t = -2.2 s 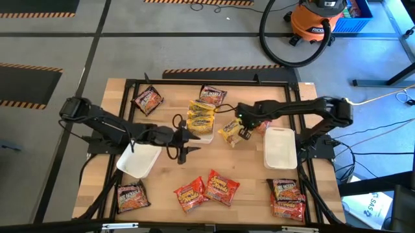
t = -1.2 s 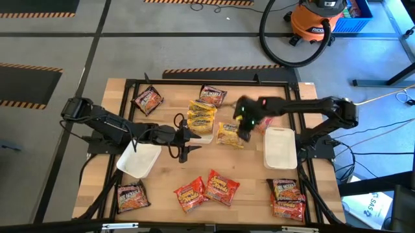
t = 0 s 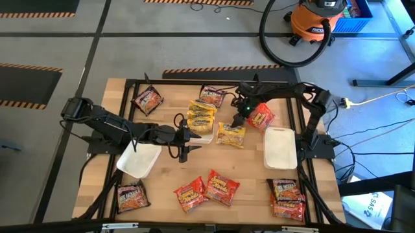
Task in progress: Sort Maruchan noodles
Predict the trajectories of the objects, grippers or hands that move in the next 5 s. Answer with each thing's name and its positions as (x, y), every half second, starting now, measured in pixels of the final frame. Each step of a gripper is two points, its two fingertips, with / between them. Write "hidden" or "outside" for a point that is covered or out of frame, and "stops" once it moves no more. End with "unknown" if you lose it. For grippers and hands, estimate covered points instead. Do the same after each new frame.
yellow noodle packet: (231, 135) (231, 137) (231, 140) (230, 139) (230, 132) (230, 126) (217, 121) (210, 124) (204, 128) (201, 131) (200, 133)
robot's left gripper: (201, 138)/(202, 147) (202, 138)/(202, 147) (201, 138)/(202, 146) (201, 138)/(202, 146) (201, 138)/(202, 146) (193, 132)/(194, 141) (183, 134)/(184, 142) (180, 130)/(182, 137) (182, 130)/(184, 137) stops
robot's right gripper: (231, 129)/(235, 124) (230, 138)/(233, 132) (230, 140)/(231, 137) (230, 137)/(231, 137) (234, 132)/(234, 132) (233, 124)/(233, 124) (221, 117)/(221, 117) (207, 117)/(207, 117) (203, 122)/(203, 122) (201, 125)/(201, 125) (202, 128)/(202, 128)

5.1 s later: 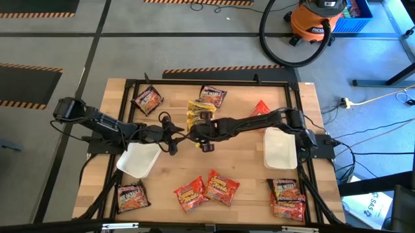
robot's left gripper: (185, 130)/(187, 137) (185, 131)/(187, 138) (185, 130)/(187, 137) (185, 131)/(187, 138) (185, 130)/(187, 137) (181, 126)/(184, 133) (179, 122)/(182, 129) (180, 125)/(183, 132) stops
robot's right gripper: (201, 129)/(201, 129) (199, 133)/(199, 133) (199, 138)/(199, 130) (214, 132)/(214, 122) (226, 132)/(227, 124) (227, 132)/(228, 124) (225, 128)/(227, 120) (229, 111)/(233, 105) (224, 102)/(228, 97) (231, 101)/(235, 96) (219, 95)/(223, 90)

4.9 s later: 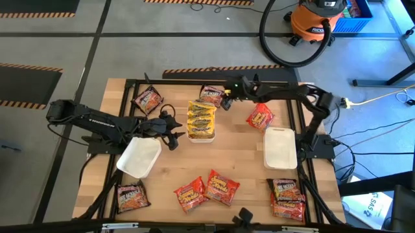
black and orange noodle packet: (212, 96) (211, 97) (223, 105) (233, 116) (233, 115) (233, 116) (231, 118) (231, 119) (231, 120) (233, 121) (232, 124)
robot's left gripper: (183, 126)/(185, 133) (183, 126)/(186, 133) (183, 126)/(186, 133) (184, 127)/(186, 134) (186, 130)/(188, 137) (186, 130)/(188, 137) (186, 130)/(188, 137) (186, 129)/(188, 137) (186, 129)/(188, 136) (187, 125)/(189, 132) (191, 122)/(193, 129)
robot's right gripper: (220, 95)/(224, 90) (219, 97)/(222, 92) (233, 110)/(236, 105) (239, 115)/(241, 110) (238, 107)/(242, 102) (235, 113)/(241, 106) (233, 119)/(237, 115) (233, 120)/(235, 117) (233, 119)/(233, 119) (239, 111)/(239, 111) (238, 115)/(238, 115)

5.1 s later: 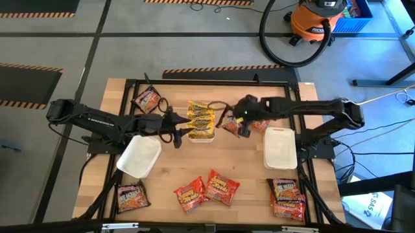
black and orange noodle packet: (232, 125) (219, 127) (210, 128) (207, 129) (206, 130) (203, 132) (198, 130) stops
robot's left gripper: (192, 121)/(194, 128) (197, 120)/(200, 131) (202, 123)/(204, 134) (206, 125)/(208, 135) (206, 129)/(207, 133) (200, 129)/(200, 134) (199, 128)/(199, 135) (199, 128)/(199, 134) (199, 128)/(198, 136) (184, 124)/(184, 136) (189, 117)/(188, 133)
robot's right gripper: (237, 118)/(237, 118) (222, 125)/(222, 125) (215, 125)/(215, 125) (211, 127)/(211, 127) (210, 130)/(210, 125) (226, 133)/(227, 120) (207, 138)/(207, 125) (198, 139)/(198, 127) (198, 133)/(198, 131) (201, 131)/(201, 128) (202, 132)/(202, 130)

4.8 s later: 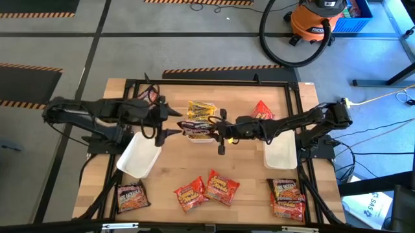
black and orange noodle packet: (196, 128) (196, 128) (195, 128) (194, 127) (190, 128) (174, 132) (158, 136) (148, 138) (147, 135) stops
white plastic tray: (139, 155) (139, 155) (139, 155) (139, 155) (139, 155) (140, 156) (141, 156) (142, 154) (145, 150) (147, 147) (147, 145)
robot's left gripper: (182, 117)/(182, 131) (199, 117)/(197, 132) (201, 123)/(199, 137) (199, 126)/(198, 132) (182, 123)/(182, 128) (154, 132)/(154, 137) (143, 141)/(143, 146) (148, 135)/(149, 139) (145, 132)/(147, 136) (149, 130)/(150, 134) (149, 129)/(150, 133)
robot's right gripper: (202, 132)/(202, 130) (202, 132)/(202, 130) (202, 132)/(202, 130) (202, 134)/(202, 130) (204, 144)/(203, 132) (207, 151)/(205, 138) stops

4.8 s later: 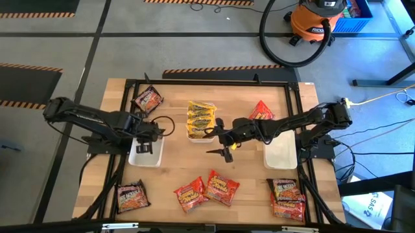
white plastic tray: (147, 147) (148, 143) (150, 139) stops
robot's left gripper: (150, 131)/(150, 136) (150, 130)/(151, 134) (148, 125)/(150, 129) (148, 124)/(150, 130) (149, 120)/(152, 128) (154, 113)/(158, 121) (158, 123)/(162, 132) (140, 153)/(146, 161) (130, 167)/(136, 177) (128, 176)/(133, 185) (130, 180)/(134, 188)
robot's right gripper: (206, 152)/(203, 139) (206, 152)/(203, 139) (206, 152)/(203, 139) (206, 152)/(203, 139) (206, 152)/(203, 139) (206, 152)/(203, 139) (206, 151)/(204, 139) (207, 152)/(205, 140) (207, 153)/(204, 140) (205, 163)/(202, 151) (202, 164)/(199, 152)

